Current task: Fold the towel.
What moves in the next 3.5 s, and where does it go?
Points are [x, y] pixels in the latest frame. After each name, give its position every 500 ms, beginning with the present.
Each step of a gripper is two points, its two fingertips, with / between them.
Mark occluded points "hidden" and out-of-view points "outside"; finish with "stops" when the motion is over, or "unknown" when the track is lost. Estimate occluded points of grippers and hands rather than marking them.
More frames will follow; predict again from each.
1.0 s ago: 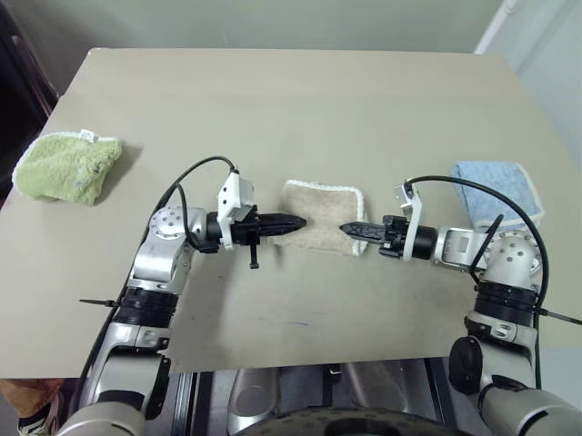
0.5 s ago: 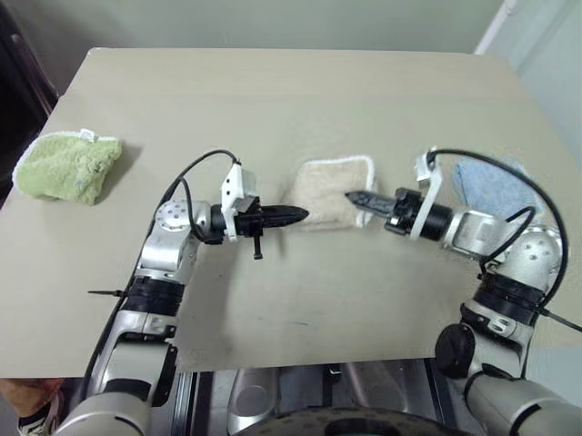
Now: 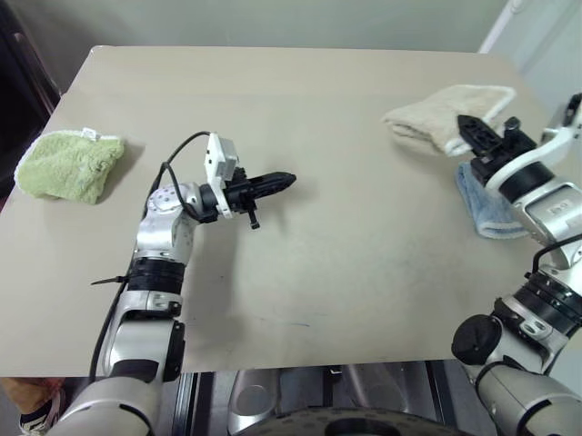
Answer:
beige towel: [448, 119] [531, 161] [524, 175] [517, 190] stops
left gripper: [296, 177]/[295, 179] [319, 188]/[317, 190] [317, 193]/[316, 195] [316, 193]/[315, 194] [316, 195]/[315, 197] [316, 198]/[315, 200] [316, 203]/[315, 206] [311, 201]/[312, 211]
right gripper: [458, 115]/[458, 121] [539, 154]/[537, 160] [527, 174]/[526, 180] [515, 207]/[514, 213] [515, 205]/[526, 211] [515, 203]/[539, 210] [454, 205]/[485, 192] [385, 212]/[416, 177]

